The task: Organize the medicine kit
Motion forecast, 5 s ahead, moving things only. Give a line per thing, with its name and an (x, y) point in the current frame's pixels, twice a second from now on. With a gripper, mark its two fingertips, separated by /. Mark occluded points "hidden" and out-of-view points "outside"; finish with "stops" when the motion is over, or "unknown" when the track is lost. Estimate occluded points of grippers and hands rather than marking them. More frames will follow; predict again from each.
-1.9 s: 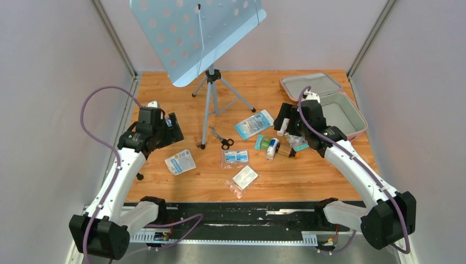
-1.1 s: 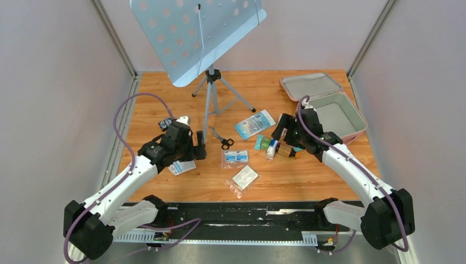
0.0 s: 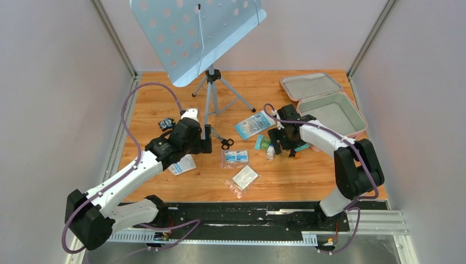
brown bottle with orange cap: (287, 152) (285, 153) (283, 153) (304, 117) (326, 112) (319, 125) (315, 130) stops
white bottle with green label: hidden hidden hidden (282, 124) (282, 124) (282, 124) (282, 124) (282, 124) (283, 123) (286, 114) (327, 106)
robot's right gripper: (278, 153)/(294, 147) (278, 155)/(289, 152) (277, 158)/(286, 155) (290, 119)/(300, 118) (326, 107)/(335, 110) (316, 111)/(333, 119) (294, 105)/(310, 109) (278, 121)/(291, 124) (276, 120)/(288, 123) (281, 111)/(289, 113) (327, 99)/(336, 102)

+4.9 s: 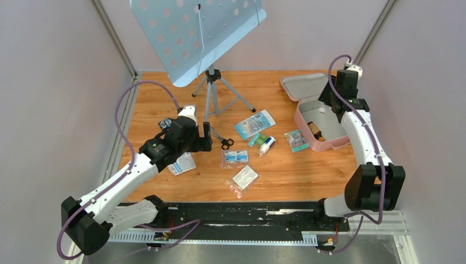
white bottle with green label: (326, 104) (334, 121) (341, 123) stops
small clear packet with teal header: (296, 141) (296, 141) (296, 141) (296, 141) (293, 142) (287, 143) (282, 144) (282, 144) (284, 142) (288, 126) (319, 118)
robot's left gripper: (191, 141)/(211, 141) (190, 141)/(210, 141) (191, 141)/(211, 141) (194, 140)/(214, 142) (217, 144)/(235, 150) (217, 141)/(235, 148) stops
robot's right gripper: (323, 95)/(332, 99) (322, 110)/(343, 116) (292, 111)/(313, 114) (283, 144)/(301, 148) (282, 139)/(299, 142) (266, 142)/(283, 144) (275, 138)/(295, 138) (272, 139)/(291, 137) (276, 138)/(287, 137) (282, 121)/(292, 121) (336, 99)/(346, 103)

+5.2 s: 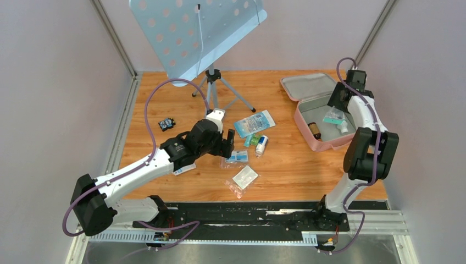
small clear packet with teal header: (334, 115) (323, 120) stops
white roll with blue label: (261, 145) (261, 145) (261, 145) (261, 145) (261, 145) (261, 145) hidden (322, 114) (315, 114) (310, 114) (310, 114)
robot's left gripper: (213, 141)/(233, 147) (213, 141)/(232, 147) (212, 140)/(232, 146) (211, 139)/(230, 145) (204, 137)/(224, 143) (201, 137)/(221, 142) stops
robot's right gripper: (333, 105)/(345, 110) (331, 102)/(347, 108) (336, 101)/(351, 107) (299, 107)/(309, 108) (257, 139)/(271, 141) (261, 145)/(267, 146) (280, 116)/(287, 116) (330, 105)/(335, 109) (319, 109)/(324, 114) (314, 103)/(323, 113) (268, 119)/(281, 123)

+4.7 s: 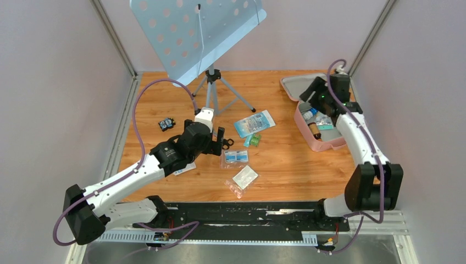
small green box: (255, 140) (255, 140) (255, 140) (260, 142) (312, 117) (329, 108) stops
robot's left gripper: (200, 136)/(221, 141) (198, 136)/(219, 141) (197, 137)/(218, 141) (197, 137)/(218, 141) (197, 138)/(218, 142) (197, 138)/(218, 142) (196, 138)/(217, 143) (196, 138)/(217, 143) (195, 137)/(216, 141) (196, 137)/(217, 141) (220, 140)/(238, 147)
robot's right gripper: (301, 96)/(313, 104) (255, 135)/(268, 137) (252, 135)/(263, 136) (257, 138)/(263, 139) (310, 104)/(317, 107) (342, 104)/(348, 108) (333, 98)/(344, 107) (317, 92)/(330, 101) (265, 135)/(279, 138) (265, 125)/(273, 134) (263, 115)/(269, 125)

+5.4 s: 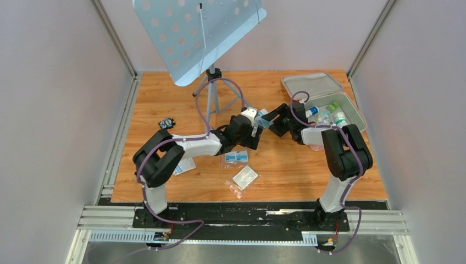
large blue and white packet: (253, 123) (254, 123) (255, 122) (257, 121) (256, 122) (255, 123) (259, 124) (264, 125) (264, 125) (267, 123) (292, 110)
robot's left gripper: (240, 133)/(257, 140) (242, 131)/(258, 138) (245, 131)/(260, 139) (250, 134)/(264, 144) (249, 121)/(264, 131) (243, 125)/(259, 134) (251, 129)/(265, 138) (255, 133)/(268, 142) (255, 133)/(268, 142) (249, 137)/(263, 146) (245, 133)/(259, 144)
robot's right gripper: (264, 116)/(270, 126) (268, 119)/(274, 129) (267, 116)/(273, 126) (265, 112)/(271, 122) (269, 115)/(277, 124) (269, 117)/(277, 126) (266, 119)/(274, 128) (265, 115)/(271, 124) (266, 119)/(268, 121) (268, 119)/(269, 120) (300, 104)/(300, 105)

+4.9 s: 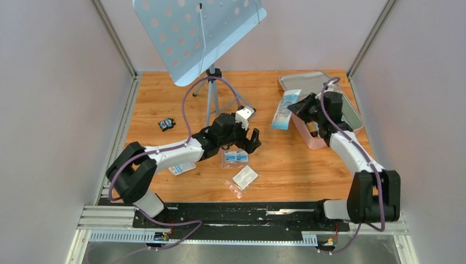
narrow teal sachet: hidden (253, 146) (253, 146) (253, 146) (253, 146) (253, 146) (253, 146) (253, 143) (257, 138) (296, 122) (334, 107)
large blue and white packet: (285, 109) (334, 114) (329, 118) (326, 120) stops
robot's left gripper: (246, 132)/(260, 143) (240, 138)/(255, 149) (239, 141)/(254, 151) (233, 136)/(249, 146) (221, 139)/(239, 148) (211, 144)/(230, 151) stops
robot's right gripper: (290, 106)/(290, 106) (337, 110)/(337, 111) (337, 105)/(343, 120) (337, 95)/(347, 109) (271, 129)/(282, 133) (252, 146)/(265, 140) (255, 149)/(263, 137) (251, 144)/(256, 138) (253, 142)/(254, 141) (267, 123)/(268, 122) (333, 109)/(333, 109)

